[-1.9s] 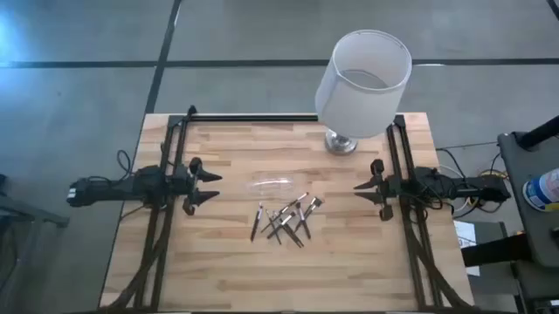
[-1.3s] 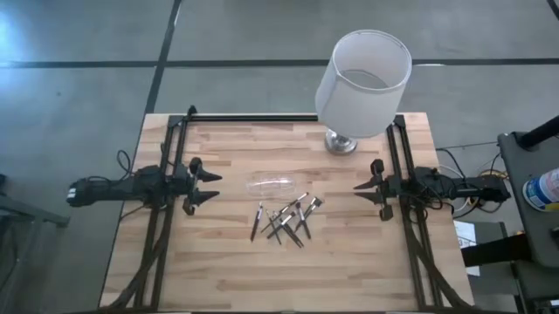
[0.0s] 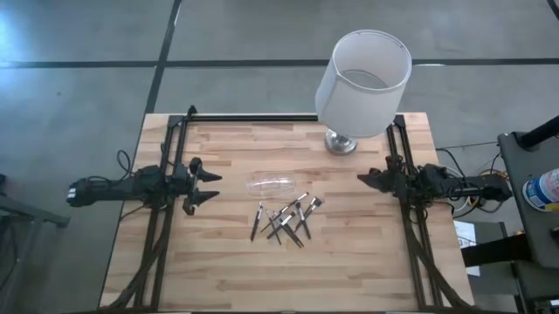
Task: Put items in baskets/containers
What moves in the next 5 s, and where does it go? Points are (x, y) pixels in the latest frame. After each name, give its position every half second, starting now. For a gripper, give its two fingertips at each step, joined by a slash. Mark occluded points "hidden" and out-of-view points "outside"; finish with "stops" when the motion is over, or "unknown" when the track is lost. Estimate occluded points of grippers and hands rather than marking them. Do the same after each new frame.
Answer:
robot's left gripper: (222, 180)/(221, 194) (221, 180)/(216, 185) (218, 170)/(212, 169) (223, 192)/(225, 197) (223, 196)/(228, 202) (223, 195)/(228, 202) (223, 196)/(229, 202) (223, 195)/(229, 201) (223, 195)/(229, 201) (223, 195)/(229, 201) (228, 190)/(234, 194)
robot's right gripper: (357, 178)/(356, 178) (338, 184)/(341, 184) (324, 211)/(329, 209) (320, 223)/(324, 218) (320, 210)/(323, 207) (314, 212)/(313, 207) (315, 211)/(313, 208) (314, 212)/(313, 210) (316, 213)/(315, 211) stops

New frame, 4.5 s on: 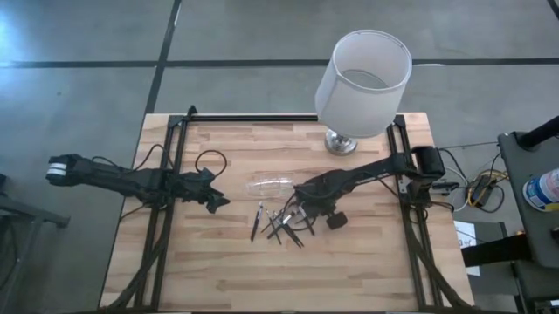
dark-bristled makeup brush: (305, 217) (296, 216) (287, 215) (279, 213) (277, 211) (276, 210) (275, 207) (274, 206) (276, 199) (278, 191) (281, 183)
robot's left gripper: (223, 195)/(229, 201) (228, 190)/(234, 194) (237, 187)/(241, 191) (246, 196)/(244, 196) (269, 197)/(269, 201) (280, 199)/(280, 201) (281, 198)/(280, 200) (280, 199)/(280, 200) (280, 199)/(280, 200) (281, 198)/(281, 199) (283, 186)/(283, 186)
robot's right gripper: (320, 210)/(320, 210) (319, 209)/(318, 209) (312, 204)/(312, 204) (301, 197)/(301, 196) (289, 195)/(289, 194) (287, 194)/(286, 194) (287, 192)/(286, 192) (286, 193)/(286, 192) (285, 193)/(285, 192) (286, 191)/(285, 191) (287, 191)/(287, 186)

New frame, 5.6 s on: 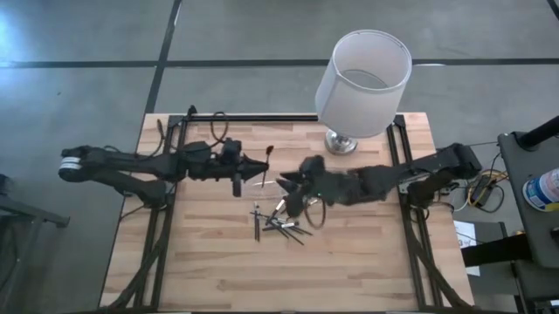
dark-bristled makeup brush: (266, 167) (252, 167) (252, 167) (252, 165) (253, 165) (254, 164) (260, 160) (264, 165) (267, 171) (269, 176) (268, 178)
robot's left gripper: (267, 166)/(267, 166) (254, 167)/(254, 167) (254, 167)/(254, 167) (254, 164)/(254, 164) (254, 164)/(254, 164) (256, 164)/(256, 165) (253, 167)/(254, 171) (238, 168)/(241, 174) (234, 171)/(238, 177) stops
robot's right gripper: (273, 178)/(277, 173) (256, 166)/(259, 162) (253, 161)/(256, 158) (250, 159)/(253, 156) (251, 158)/(253, 155) (252, 155)/(253, 155) (259, 150)/(259, 149) (271, 157)/(272, 157) (259, 163)/(259, 163) (262, 166)/(262, 166) (260, 168)/(266, 162)

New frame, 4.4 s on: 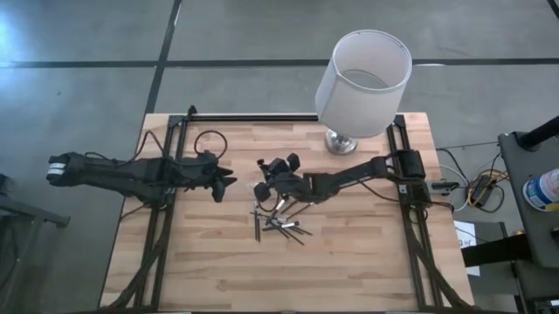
gray-tipped makeup brush: (280, 227) (280, 227) (280, 227) (280, 227) hidden hidden hidden hidden (269, 215) (263, 212) (263, 211)
slim brown-tipped makeup brush: (287, 231) hidden hidden hidden hidden hidden (259, 261) (241, 257) (228, 253) (218, 249) (215, 249)
slim black and silver brush: (293, 227) (293, 227) (293, 227) (293, 227) (293, 227) (293, 227) (288, 241) stops
robot's left gripper: (232, 172)/(236, 178) (232, 173)/(236, 179) (232, 187)/(236, 192) (234, 207)/(237, 212) (236, 211)/(239, 216) (236, 211)/(239, 216) (236, 210)/(239, 216) (244, 215)/(245, 220) (250, 212)/(251, 212) (255, 207)/(253, 207) (262, 214)/(260, 214)
robot's right gripper: (261, 166)/(262, 166) (260, 169)/(265, 163) (280, 194)/(283, 184) (285, 231)/(284, 222) (282, 229)/(280, 221) (286, 230)/(285, 224) (286, 227)/(286, 225) (285, 215)/(284, 212) (273, 206)/(272, 205) (265, 206)/(264, 204) (264, 205)/(262, 204)

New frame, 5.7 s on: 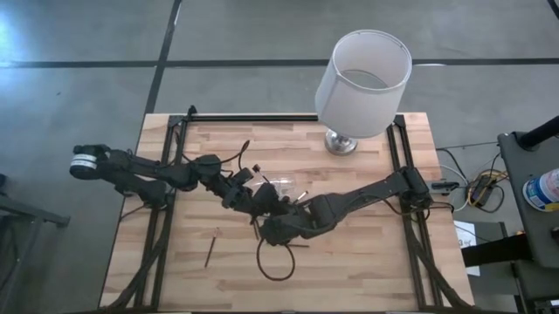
gray-tipped makeup brush: (264, 210) (263, 205) (261, 183) (253, 169) (249, 167) (245, 166) (245, 167) (245, 168) (246, 171) (247, 173) (249, 176)
robot's left gripper: (263, 213)/(262, 214) (265, 210)/(264, 211) (265, 187)/(265, 188) (255, 171)/(256, 173) (253, 170)/(253, 171) (250, 171)/(251, 173) (250, 173)/(250, 175) (250, 174)/(250, 175) (249, 175)/(250, 178) (234, 188)/(236, 193) (220, 195)/(223, 199)
robot's right gripper: (263, 200)/(261, 199) (264, 208)/(261, 201) (279, 183)/(284, 175) (257, 171)/(261, 167) (243, 164)/(248, 160) (246, 161)/(251, 156) (240, 167)/(244, 162) (241, 164)/(244, 160) (242, 162)/(243, 161) (248, 164)/(250, 163) (245, 168)/(246, 167)

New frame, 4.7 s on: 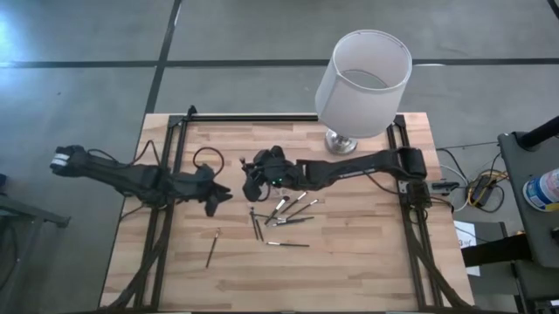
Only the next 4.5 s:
slim brown-tipped makeup brush: (212, 248) (212, 248) (212, 248) (212, 248) (212, 248) (220, 251) (226, 259) (226, 264) (227, 264) (233, 261)
robot's left gripper: (229, 190)/(232, 195) (214, 197)/(217, 202) (210, 206)/(213, 210) (205, 227)/(208, 232) (212, 239)/(218, 242) (234, 235)/(240, 238) (231, 240)/(236, 243) (220, 272)/(225, 276) (224, 263)/(227, 267) (235, 253)/(235, 254)
robot's right gripper: (244, 167)/(245, 165) (246, 174)/(247, 172) (249, 182)/(253, 177) (259, 195)/(263, 185) (268, 211)/(273, 201) (276, 216)/(281, 206) (277, 227)/(281, 216) (263, 256)/(262, 245) (250, 252)/(248, 240) (259, 249)/(258, 241)

